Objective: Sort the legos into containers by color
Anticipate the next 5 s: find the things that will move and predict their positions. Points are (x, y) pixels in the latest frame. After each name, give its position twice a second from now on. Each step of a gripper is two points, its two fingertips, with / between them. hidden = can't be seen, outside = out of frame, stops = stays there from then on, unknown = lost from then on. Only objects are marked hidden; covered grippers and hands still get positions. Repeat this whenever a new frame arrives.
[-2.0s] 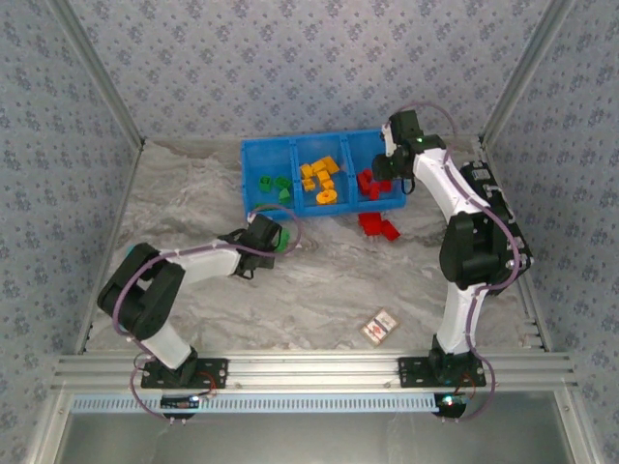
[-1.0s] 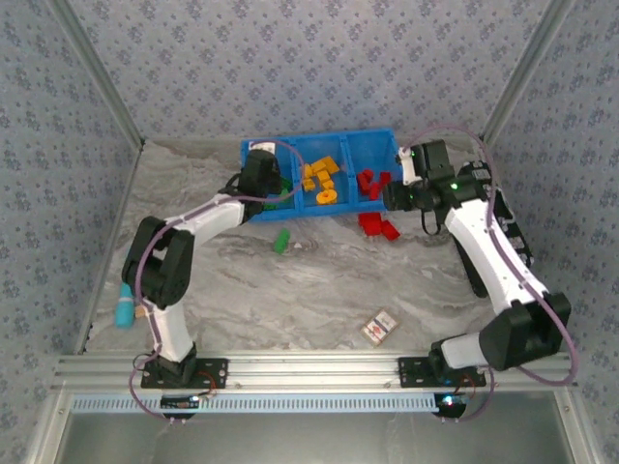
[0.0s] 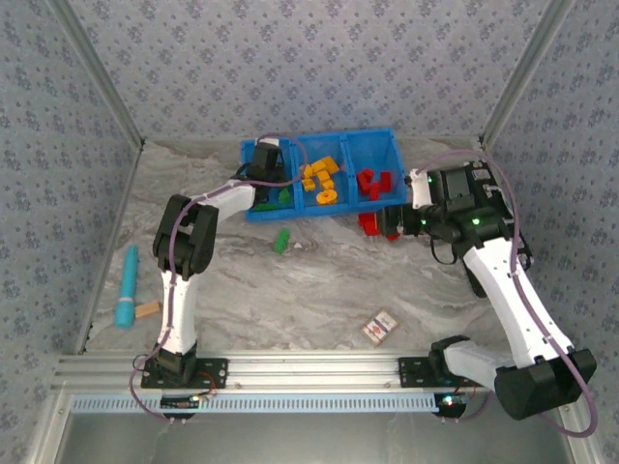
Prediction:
robot's left gripper: (267, 169)/(277, 169) (266, 175)/(276, 175) (260, 178)/(272, 179) (260, 224)/(273, 228) (265, 242)/(281, 247) (269, 243)/(286, 248) (276, 237)/(292, 243) (281, 239)/(290, 242) (281, 239)/(288, 242) (275, 209)/(282, 212) (263, 188)/(271, 190)
robot's right gripper: (382, 218)/(416, 214) (380, 217)/(415, 212) (373, 212)/(406, 206) (366, 210)/(399, 204) (363, 214)/(395, 206) (356, 223)/(387, 215) (356, 230)/(386, 220) (358, 236)/(389, 227) (363, 235)/(393, 227) (367, 236)/(398, 230) (368, 243)/(399, 238)

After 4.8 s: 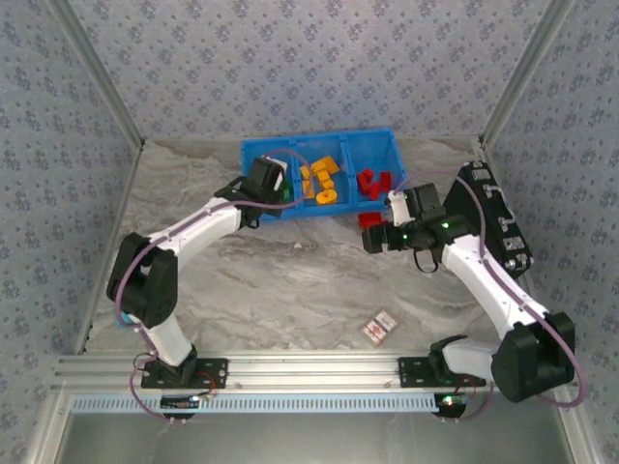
small red lego brick: hidden hidden (372, 229) (372, 229) (372, 229) (372, 228) (370, 225) hidden hidden hidden (365, 194)
robot's left gripper: (267, 194)/(275, 197) (264, 180)/(272, 182) (259, 173)/(273, 175) (257, 166)/(275, 170) (244, 156)/(266, 161) (232, 159)/(255, 165) (204, 161)/(229, 168) (210, 174)/(235, 184) (214, 184)/(239, 195) stops
robot's right gripper: (368, 239)/(399, 234) (366, 236)/(393, 233) (361, 228)/(385, 225) (360, 227)/(383, 223) (362, 228)/(379, 225) (364, 228)/(377, 225) (363, 213)/(376, 211) (372, 186)/(385, 184) (367, 188)/(385, 186) (374, 207)/(400, 203) (376, 236)/(403, 232)

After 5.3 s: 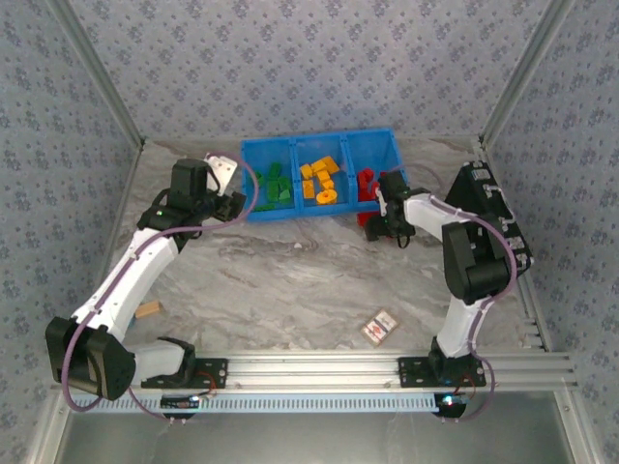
red lego brick: hidden (388, 224) (388, 224) (388, 223) (388, 223) (388, 223) (388, 223) (382, 211) (373, 195) (368, 186) (368, 184)
robot's right gripper: (374, 235)/(398, 232) (378, 223)/(396, 221) (381, 219)/(395, 217) (376, 210)/(401, 206) (375, 222)/(404, 219) (377, 228)/(402, 225) (380, 227)/(399, 225) (376, 190)/(395, 188) (362, 188)/(387, 185) (356, 181)/(381, 179) (363, 176)/(380, 174)

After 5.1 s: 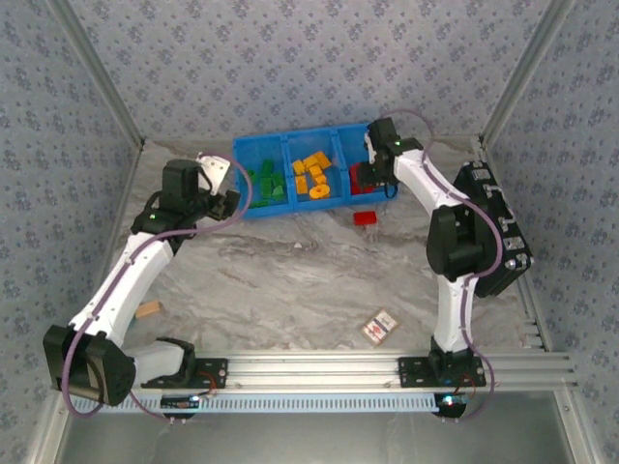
red lego brick: (365, 218) (365, 218) (365, 218) (367, 218) (368, 203) (368, 187) (369, 182) stops
robot's left gripper: (207, 182)/(233, 193) (206, 180)/(231, 191) (205, 181)/(231, 192) (206, 182)/(232, 193) (205, 182)/(231, 193) (203, 181)/(230, 192) (204, 181)/(230, 192) (203, 181)/(230, 192) (198, 179)/(227, 191) (174, 189)/(214, 194) (163, 243)/(196, 237)
robot's right gripper: (364, 182)/(381, 180) (357, 216)/(385, 213) (350, 218)/(379, 216) (358, 217)/(377, 215) (361, 214)/(380, 213) (360, 174)/(379, 173) (359, 179)/(378, 177) (357, 179)/(382, 177) (357, 169)/(389, 166) (380, 202)/(415, 198) (394, 214)/(429, 213)

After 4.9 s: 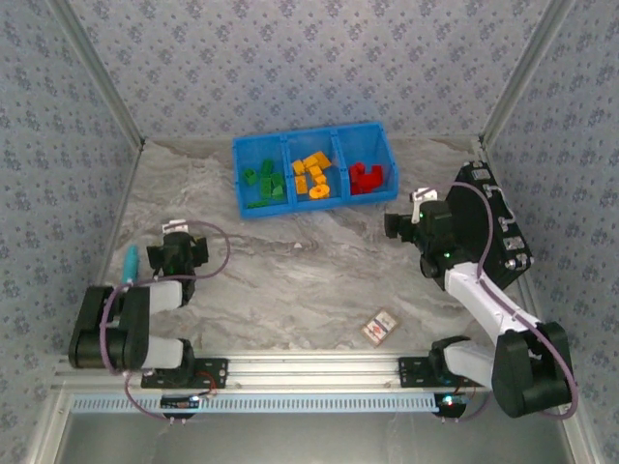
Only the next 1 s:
robot's left gripper: (160, 246)/(194, 240) (173, 223)/(206, 220) (177, 223)/(210, 220)
robot's right gripper: (393, 215)/(428, 213) (406, 222)/(441, 224) (413, 229)/(446, 231)

